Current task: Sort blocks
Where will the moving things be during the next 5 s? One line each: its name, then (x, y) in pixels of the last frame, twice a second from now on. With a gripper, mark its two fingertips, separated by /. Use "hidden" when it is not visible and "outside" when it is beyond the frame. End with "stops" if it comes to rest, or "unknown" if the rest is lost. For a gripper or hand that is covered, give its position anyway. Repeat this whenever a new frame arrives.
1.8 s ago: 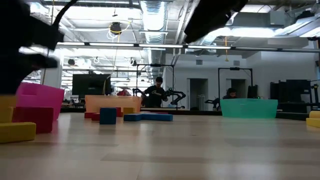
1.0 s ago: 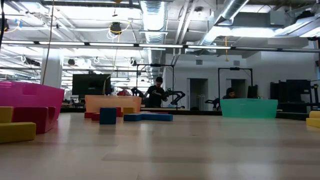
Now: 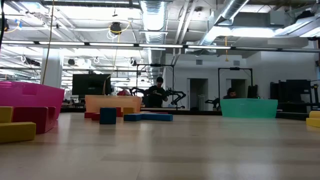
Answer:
yellow block: hidden (136, 0) (154, 16) (187, 56) (220, 75) (236, 82) (241, 94) (243, 103) (243, 109) stops
robot's left gripper: outside outside outside outside (87, 33)/(73, 32) (82, 51)/(66, 50) (76, 63)/(56, 60) (92, 71)/(76, 71) (88, 75)/(72, 76) (68, 80)/(49, 81) (68, 60)/(55, 65)
robot's right gripper: outside outside outside (190, 56)/(194, 52) (220, 74)/(222, 69) (233, 80)/(236, 75) (238, 91)/(242, 88) (238, 101)/(243, 98) (236, 100)/(244, 96) (230, 81)/(238, 79) (221, 77)/(229, 76)

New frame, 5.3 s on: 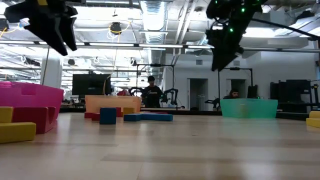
long blue block: (157, 117) (157, 117) (157, 117) (156, 117) (155, 117) (154, 118) (149, 87) (148, 34) (146, 10) (146, 7) (144, 3)
robot's left gripper: (75, 50)/(66, 55) (70, 63)/(61, 68) (72, 63)/(62, 67) (97, 47)/(86, 52) (102, 48)/(94, 51) (105, 52)/(98, 55) (123, 50)/(117, 51) (137, 12)/(135, 6) outside outside outside
robot's right gripper: (211, 72)/(218, 72) (164, 75)/(169, 77) (155, 88)/(159, 89) (168, 116)/(172, 114) (163, 122)/(167, 118) (165, 124)/(167, 122) (156, 90)/(158, 90) (154, 36)/(155, 38) (150, 14)/(152, 16) (149, 13)/(150, 15) (148, 9)/(149, 12)

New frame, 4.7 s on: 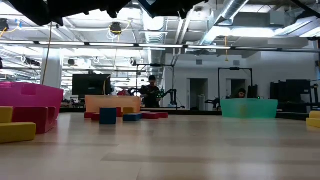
long blue block: (146, 6) (144, 2) (144, 0) (144, 1) (144, 15) (139, 47) (136, 83) (133, 93) (133, 100) (133, 102) hidden
robot's left gripper: outside outside outside outside (145, 4)/(144, 1) (137, 44)/(139, 43) (139, 81)/(141, 81) (134, 89)/(137, 89) (135, 100)/(138, 100) (136, 100)/(140, 100) (137, 99)/(143, 99)
robot's right gripper: (149, 12)/(150, 14) (147, 7)/(148, 9) (146, 4)/(147, 6) (147, 7)/(148, 9) (149, 15)/(151, 19) (158, 36)/(163, 40) (156, 49)/(161, 52) stops

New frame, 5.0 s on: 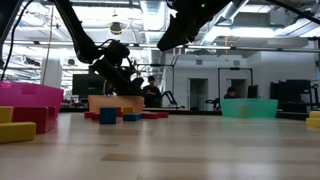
long red block: (157, 115) (157, 115) (157, 115) (157, 115) (157, 115) (155, 115) (155, 109) (144, 53) (137, 16) (135, 1) (135, 1)
robot's left gripper: (137, 99)/(143, 99) (138, 89)/(144, 89) (136, 65)/(140, 64) (130, 34)/(129, 30) (124, 34)/(121, 30) (122, 35)/(119, 31) (108, 48)/(103, 45) (104, 9)/(97, 2) outside outside outside
robot's right gripper: (157, 48)/(161, 51) (158, 49)/(161, 51) (173, 79)/(176, 79) (171, 90)/(174, 91) (166, 119)/(170, 118) (163, 120)/(167, 119) (163, 109)/(164, 109) (147, 44)/(148, 46) (135, 10)/(136, 14) (135, 2)/(136, 7) (135, 4)/(137, 8)

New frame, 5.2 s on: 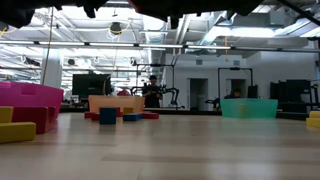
long red block: (134, 1) (134, 1) (133, 1) (105, 16) (77, 40) (54, 62) (48, 79) (48, 86) (48, 87) (48, 87) (49, 92)
robot's left gripper: outside outside outside (105, 3)/outside (74, 33)/(71, 30) (61, 51)/(57, 49) (55, 73)/(52, 72) (55, 78)/(52, 78) stops
robot's right gripper: (135, 5)/(137, 9) (135, 5)/(137, 9) (135, 7)/(137, 11) (139, 30)/(143, 39) (144, 42)/(148, 49) (147, 48)/(150, 55) stops

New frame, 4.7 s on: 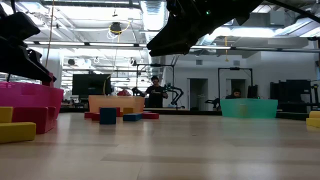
long red block: (47, 87) (50, 94) (50, 99) (48, 99) stops
robot's left gripper: (55, 79)/(51, 79) (59, 80)/(55, 80) (62, 81)/(57, 82) (67, 72)/(60, 72) (77, 22)/(71, 20) outside (69, 0)/outside (64, 26)/(58, 17) (77, 27)/(77, 17) (96, 39)/(97, 32) (110, 53)/(113, 46)
robot's right gripper: (147, 47)/(150, 54) (146, 46)/(150, 53) (146, 46)/(150, 53) (146, 46)/(150, 53) (150, 46)/(153, 51) (164, 29)/(166, 30) (173, 23)/(177, 32) (174, 22)/(178, 31) (185, 36)/(188, 43) (185, 35)/(189, 42) (191, 45)/(196, 50)

